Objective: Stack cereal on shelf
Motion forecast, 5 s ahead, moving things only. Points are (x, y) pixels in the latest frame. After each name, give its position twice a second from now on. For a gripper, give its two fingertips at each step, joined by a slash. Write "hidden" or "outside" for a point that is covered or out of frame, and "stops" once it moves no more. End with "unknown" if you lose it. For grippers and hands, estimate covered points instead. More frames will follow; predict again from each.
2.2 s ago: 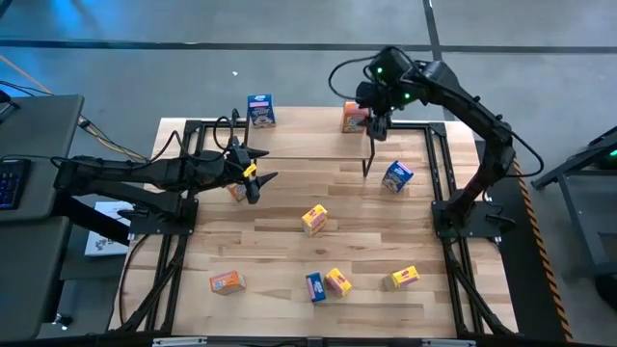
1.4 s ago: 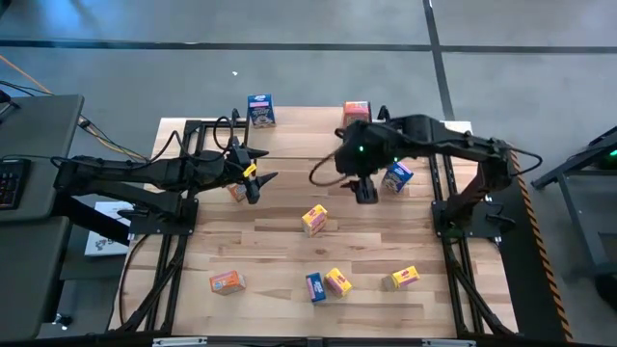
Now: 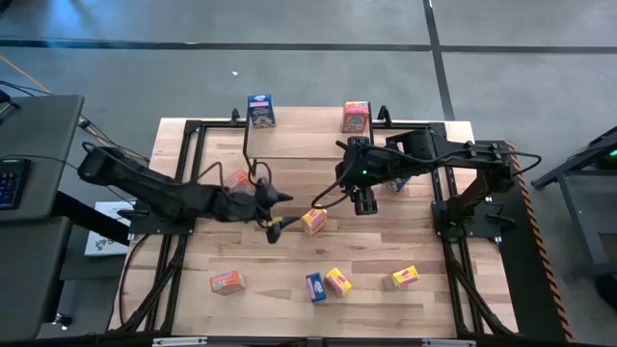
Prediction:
yellow cereal box: (314, 221) (314, 221) (314, 221) (314, 221) (314, 219) (313, 218) (313, 216) (311, 195) (301, 157) (295, 121) (302, 110)
robot's left gripper: (294, 199)/(299, 217) (299, 209)/(305, 228) (302, 212)/(308, 230) (306, 211)/(313, 228) (306, 209)/(313, 224) (308, 213)/(312, 224) (309, 215)/(312, 225) (304, 191)/(308, 203) (292, 150)/(296, 162) (285, 110)/(290, 122) (295, 101)/(297, 113)

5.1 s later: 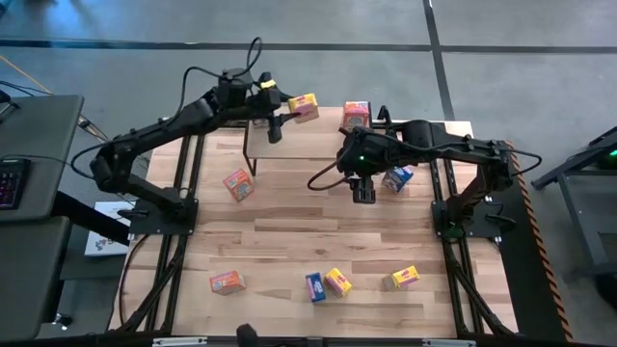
robot's left gripper: (298, 100)/(300, 113) (300, 101)/(301, 112) (300, 103)/(301, 114) (301, 108)/(302, 118) (303, 110)/(303, 120) (302, 106)/(303, 117) (302, 106)/(304, 117) (302, 106)/(304, 120) (300, 100)/(304, 115) (296, 93)/(300, 108) (280, 103)/(284, 117)

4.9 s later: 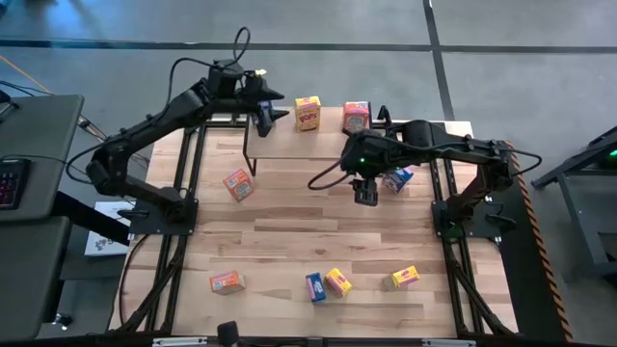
robot's left gripper: (284, 98)/(288, 112) (270, 126)/(273, 141) (264, 146)/(266, 162) (266, 158)/(268, 175) (267, 163)/(268, 180) stops
robot's right gripper: (350, 183)/(352, 166) (355, 192)/(358, 175) (363, 204)/(367, 186) (383, 191)/(390, 176) (396, 170)/(408, 161) (400, 175)/(412, 165) (396, 175)/(407, 167) (396, 176)/(407, 167) (395, 179)/(405, 170) (395, 180)/(402, 175) (394, 187)/(400, 182)

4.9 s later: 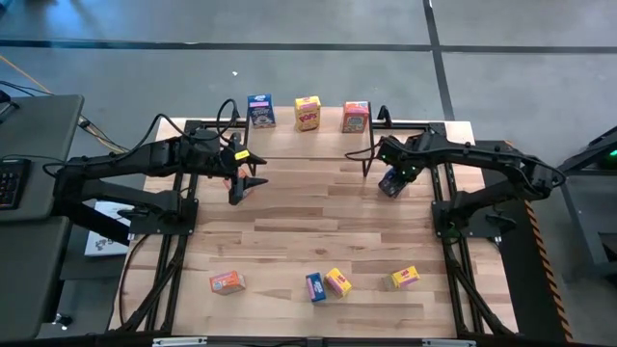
blue cereal box: (393, 182) (392, 196) (370, 197) (349, 195) (338, 196) (338, 198) (339, 200) (339, 200) (333, 205) stops
robot's left gripper: (267, 163)/(268, 180) (266, 158)/(268, 179) (268, 157)/(271, 178) (286, 171)/(288, 191) (299, 181)/(299, 201) (312, 182)/(313, 203) (325, 182)/(325, 203) (333, 185)/(333, 205) (333, 185)/(333, 205) (331, 186)/(331, 206) (331, 191)/(331, 208)
robot's right gripper: (394, 185)/(401, 180) (394, 198)/(400, 192) (375, 201)/(381, 194) (358, 197)/(361, 188) (347, 198)/(349, 189) (347, 201)/(348, 192) (347, 203)/(348, 193) (348, 203)/(349, 194) (344, 207)/(345, 198) (338, 206)/(338, 197) (338, 207)/(338, 197)

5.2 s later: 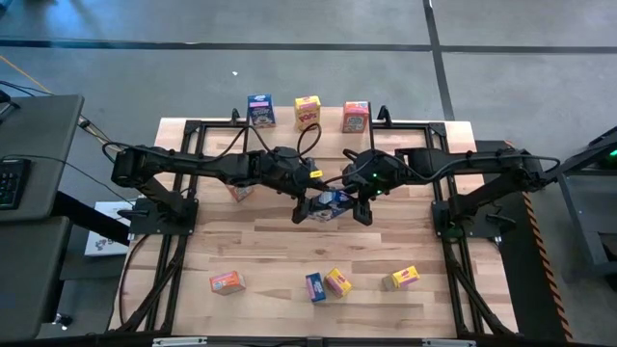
blue cereal box: (329, 204) (329, 204) (329, 204) (328, 204) (325, 202) (314, 189) (296, 167) (284, 147) (275, 136) (267, 128) (266, 126)
robot's left gripper: (331, 192)/(331, 207) (331, 193)/(331, 207) (331, 194)/(331, 206) (331, 194)/(331, 206) (330, 196)/(329, 207) (314, 180)/(313, 192) (292, 158)/(293, 169) (279, 139)/(282, 150) (270, 125)/(273, 135) (260, 117)/(263, 126) (262, 116)/(265, 126)
robot's right gripper: (338, 207)/(338, 197) (338, 206)/(338, 197) (338, 206)/(338, 197) (338, 208)/(338, 196) (339, 208)/(340, 192) (348, 195)/(350, 177) (354, 195)/(356, 175) (355, 188)/(360, 169) stops

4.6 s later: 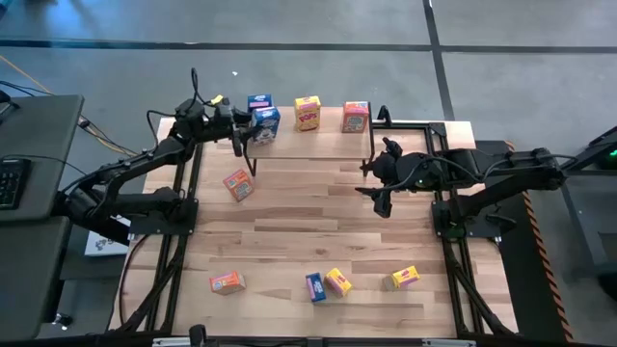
robot's left gripper: (260, 117)/(263, 126) (262, 117)/(265, 126) (262, 117)/(265, 126) (261, 116)/(265, 127) (259, 109)/(264, 123) (250, 108)/(252, 123) (255, 132)/(250, 148) (264, 150)/(266, 166) (262, 146)/(268, 161) (263, 141)/(270, 156) (258, 136)/(268, 149)

